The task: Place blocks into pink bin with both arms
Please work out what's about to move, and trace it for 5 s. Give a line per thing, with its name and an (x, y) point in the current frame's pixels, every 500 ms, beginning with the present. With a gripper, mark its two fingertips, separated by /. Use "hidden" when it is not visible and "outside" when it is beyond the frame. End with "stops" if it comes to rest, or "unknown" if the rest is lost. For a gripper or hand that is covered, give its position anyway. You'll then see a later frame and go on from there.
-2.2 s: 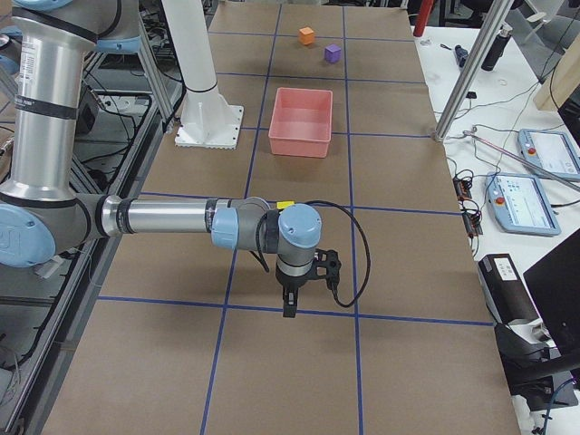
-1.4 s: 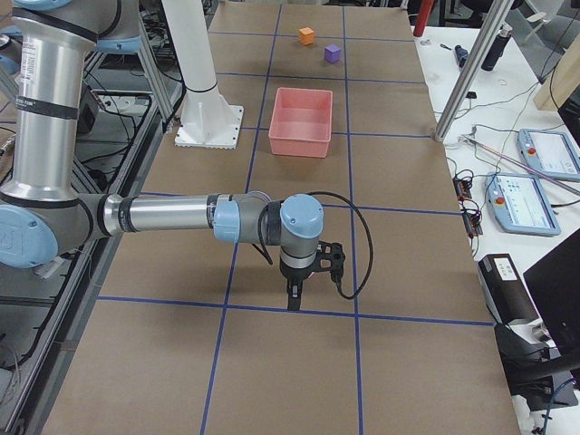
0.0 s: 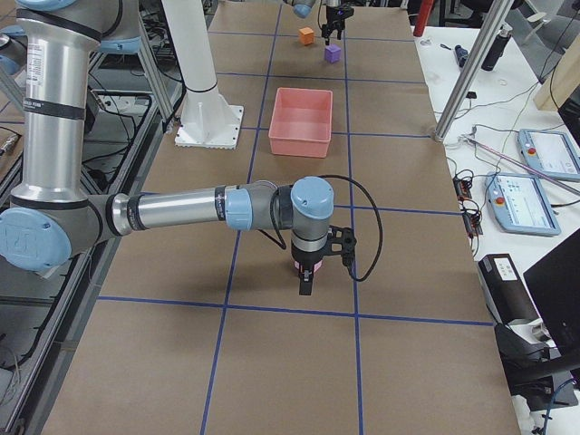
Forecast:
purple block: (333, 53) (333, 53) (333, 53) (333, 53) (333, 53) (333, 53) (333, 53) (333, 54) (331, 55) (329, 56) (323, 67)
robot's left gripper: (339, 40)/(328, 45) (337, 44)/(326, 50) (336, 46)/(325, 51) (339, 43)/(327, 48) (340, 42)/(330, 48) (341, 43)/(330, 49) (339, 48)/(328, 54) (337, 51)/(327, 57) (338, 54)/(331, 58) (337, 52)/(333, 55) (323, 66)/(320, 67)

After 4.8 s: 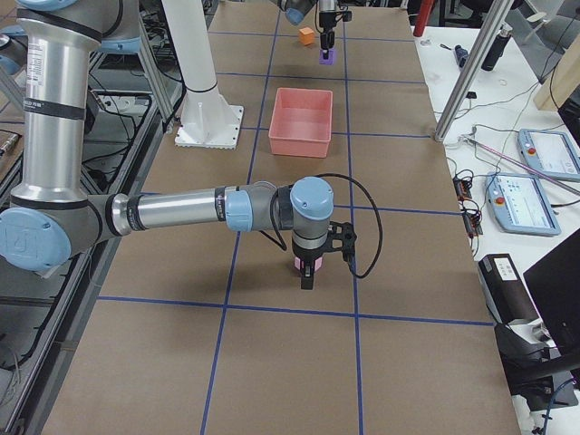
purple block: (327, 56) (315, 87) (303, 118) (301, 124) stops
pink block: (308, 263) (308, 263) (308, 263) (308, 263) (308, 263) (308, 263) (311, 249) (318, 219) (325, 189) (321, 152) (311, 128)
robot's left gripper: (329, 58)/(325, 60) (308, 86)/(305, 87) (296, 98)/(292, 102) (295, 99)/(291, 103) (295, 99)/(291, 103) (295, 99)/(291, 103) (295, 98)/(291, 103) (306, 72)/(299, 77) (317, 43)/(307, 49) (324, 21)/(312, 28) (327, 12)/(315, 16)
robot's right gripper: (307, 253)/(307, 283) (309, 247)/(309, 277) (313, 232)/(317, 259) (305, 235)/(317, 258) (301, 246)/(314, 267) (302, 249)/(316, 269) (301, 252)/(313, 271) (307, 238)/(311, 254) (323, 190)/(322, 206) (326, 138)/(321, 151) (312, 115)/(306, 126)

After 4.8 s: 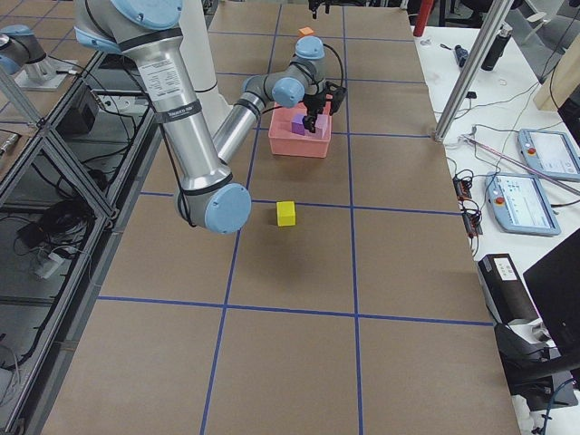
orange block: (306, 36) (306, 36) (306, 36) (306, 36) (306, 36) (306, 36) (307, 36) (308, 36) (310, 35) (314, 35) (318, 35)
pink block: (316, 127) (302, 130) (293, 132) (293, 132) (293, 132) (293, 132) (293, 132) (293, 132) (293, 132) hidden hidden
robot's left gripper: (327, 14)/(315, 19) (324, 10)/(313, 14) (320, 12)/(308, 17) (316, 12)/(305, 17) (313, 18)/(303, 23) (312, 25)/(301, 30) (313, 27)/(302, 33) (317, 29)/(306, 35) (315, 30)/(305, 36) (314, 34)/(307, 38) (317, 37)/(310, 40)
robot's right gripper: (319, 121)/(313, 132) (304, 110)/(296, 122) (308, 106)/(298, 122) (313, 112)/(307, 129) (315, 125)/(312, 142) (318, 139)/(317, 158) (319, 146)/(319, 165) (319, 147)/(319, 166) (319, 147)/(319, 167) (320, 148)/(321, 168) (320, 167)/(324, 189)

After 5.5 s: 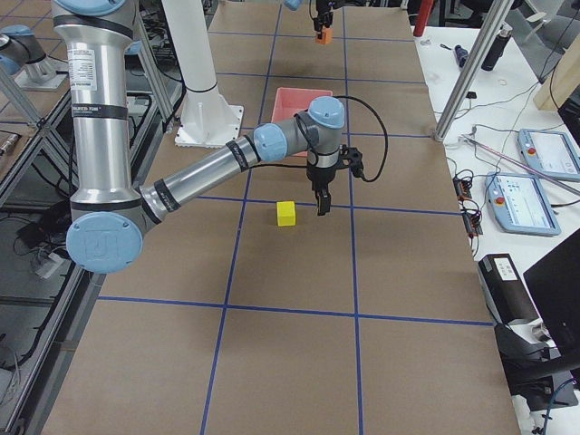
orange block: (324, 35) (314, 55) (304, 74) (297, 92) (292, 108) stops
yellow block: (286, 214) (286, 214) (286, 214) (286, 214) (286, 214) (286, 214) (286, 214) (288, 210) (293, 201) (298, 192) (301, 171)
robot's left gripper: (326, 36)/(320, 39) (323, 47)/(318, 49) (305, 74)/(302, 76) (299, 86)/(294, 91) (299, 85)/(293, 91) (299, 85)/(294, 91) (299, 85)/(293, 91) (299, 85)/(293, 91) (299, 85)/(293, 91) (302, 77)/(296, 83) (315, 52)/(306, 58)
robot's right gripper: (316, 191)/(321, 214) (316, 199)/(321, 223) (316, 200)/(319, 223) (314, 189)/(315, 213) (304, 190)/(304, 212) (290, 198)/(290, 218) (285, 199)/(285, 219) (283, 205)/(283, 224) (283, 211)/(283, 227) (288, 196)/(288, 210) (310, 160)/(308, 175)

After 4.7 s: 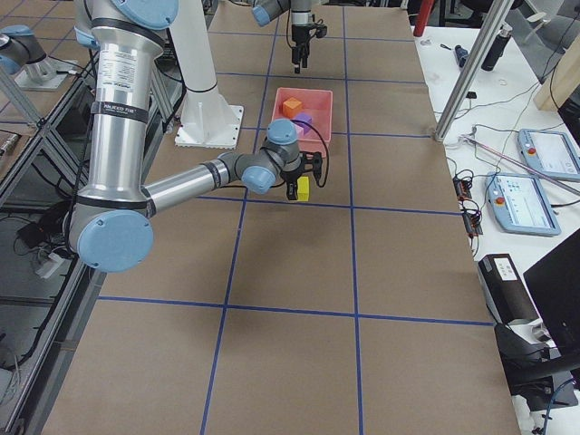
yellow block: (300, 188) (302, 161) (304, 133) (307, 129) (309, 140) stops
robot's left gripper: (305, 68)/(298, 74) (320, 42)/(310, 48) (329, 18)/(318, 24) (331, 12)/(320, 17) (332, 10)/(322, 15) outside/(327, 3) outside outside stops
robot's right gripper: (296, 184)/(295, 198) (314, 144)/(312, 158) (309, 120)/(304, 132) (300, 117)/(295, 128) (312, 114)/(306, 129) (332, 131)/(330, 148) (342, 175)/(345, 196) (336, 223)/(342, 249) (302, 268)/(303, 299) (282, 284)/(282, 317) (281, 285)/(280, 318)

